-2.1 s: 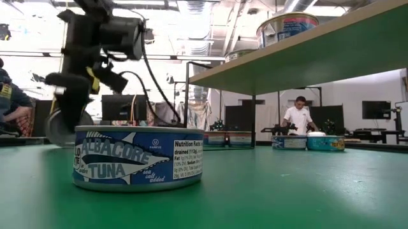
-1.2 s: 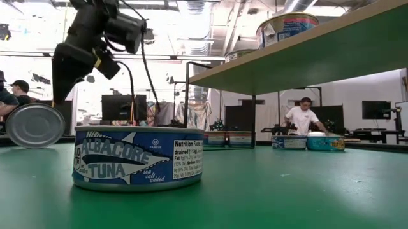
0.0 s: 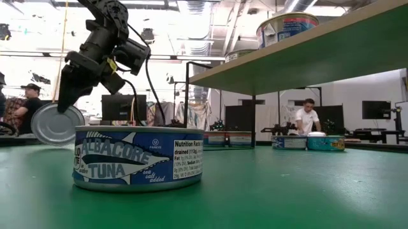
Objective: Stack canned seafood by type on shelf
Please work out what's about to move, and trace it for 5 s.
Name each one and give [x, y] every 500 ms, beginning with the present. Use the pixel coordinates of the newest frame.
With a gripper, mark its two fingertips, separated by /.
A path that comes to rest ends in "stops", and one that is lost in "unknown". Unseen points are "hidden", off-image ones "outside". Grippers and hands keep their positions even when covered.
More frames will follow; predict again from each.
silver-ended seafood can: [57, 125] hidden hidden hidden hidden hidden hidden hidden [256, 1] hidden hidden
robot's left gripper: [57, 109]/[56, 107] [109, 48]/[113, 37] outside outside outside outside outside [234, 1]/outside [234, 4]/outside [235, 4]/outside outside
robot's right gripper: outside outside outside outside outside outside outside outside/[257, 18] outside/[273, 13] outside/[260, 26] outside/[248, 5]

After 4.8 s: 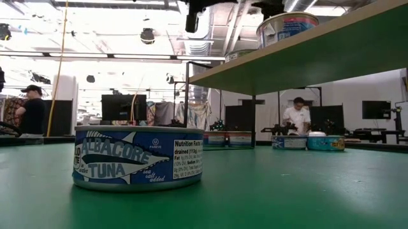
robot's left gripper: outside outside outside outside [98, 62]/[98, 31] [96, 79]/[101, 56] [101, 113]/[113, 102] [110, 133]/[120, 126] [113, 134]/[113, 134] [83, 144]/[83, 144] [113, 98]/[118, 96]
robot's right gripper: outside/[250, 13] outside outside outside/[369, 2] outside/[378, 14] [382, 0]/[388, 33] outside/[360, 27] outside/[287, 9] outside/[279, 10] outside/[278, 11] outside/[271, 20]

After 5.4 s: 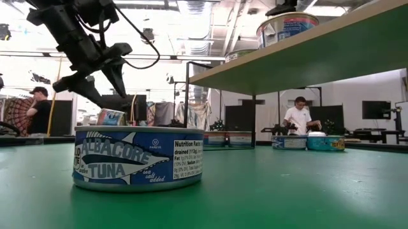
blue and pink salmon can: [110, 127] [110, 127] [110, 127] [110, 127] [109, 127] [109, 127] [108, 127] [108, 128] [109, 128] [110, 125] [128, 93]
robot's left gripper: [108, 107]/[125, 98] [100, 103]/[121, 98] [104, 111]/[128, 107] [91, 103]/[117, 107] [86, 106]/[118, 110] [77, 120]/[113, 124] [90, 125]/[125, 127] [97, 121]/[131, 122] [92, 128]/[124, 134] [102, 125]/[118, 129] [121, 96]/[131, 101]
robot's right gripper: [262, 2]/[263, 22] [258, 10]/[260, 29] [255, 8]/[256, 26] [255, 12]/[255, 27] [254, 13]/[254, 28] [254, 13]/[254, 27] [251, 11]/[251, 26] [251, 11]/[251, 26] [251, 12]/[251, 26] [251, 12]/[250, 26] [248, 13]/[249, 27]

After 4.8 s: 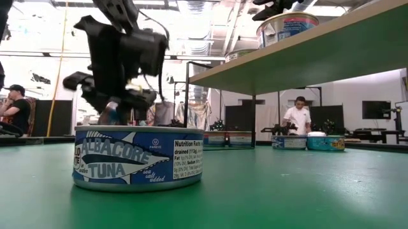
blue and pink salmon can: [112, 118] [150, 54] [188, 35] [226, 16] [258, 1] [274, 1] [289, 4] [290, 6] [288, 6] [284, 6] [282, 6]
robot's left gripper: [106, 118]/[120, 122] [143, 51]/[143, 55] [172, 11]/[165, 20] outside/[209, 10] outside/[240, 5] outside outside/[277, 11] [278, 3]/[269, 24] outside/[267, 26] outside/[260, 25] [268, 1]/[254, 24]
robot's right gripper: [251, 12]/[250, 26] [247, 16]/[250, 30] [246, 7]/[252, 23] [265, 5]/[273, 20] outside/[290, 5] outside outside/[305, 1] outside stops

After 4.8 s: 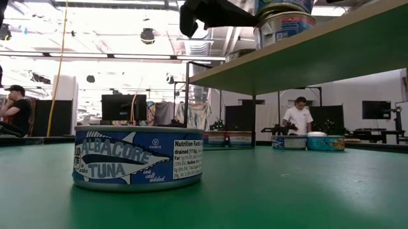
red seafood can: hidden hidden hidden hidden hidden hidden hidden hidden hidden [46, 120] [57, 121]
robot's left gripper: outside/[257, 22] outside/[255, 20] outside/[249, 17] [244, 8]/[228, 20] [182, 7]/outside [26, 28]/outside outside outside outside [40, 133]/[40, 133] [94, 50]/[94, 45]
robot's right gripper: outside outside outside outside outside/[292, 4] outside/[291, 5] outside/[289, 7] outside/[288, 7] outside/[287, 6] stops

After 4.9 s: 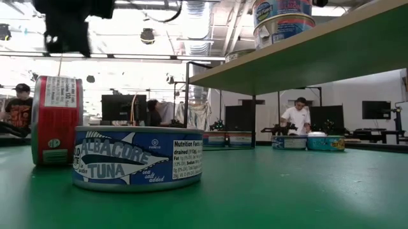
red seafood can: [57, 121] [57, 121] [58, 121] [62, 121] [102, 87] [220, 11] [231, 26] [239, 37] [240, 36] [242, 38] [242, 41]
robot's left gripper: [88, 56]/[88, 55] [110, 30]/outside [106, 83]/[35, 72] [85, 100]/[41, 96] [103, 69]/[77, 67] outside/[208, 7] [228, 22]/[224, 31] [233, 30]/[227, 41] [236, 28]/[230, 38] [236, 31]/[228, 44] [232, 39]/[225, 50]
robot's right gripper: outside/[284, 5] outside/[283, 6] outside/[284, 7] outside/[283, 7] outside/[283, 7] outside/[280, 9] outside/[277, 6] outside/[276, 5] stops

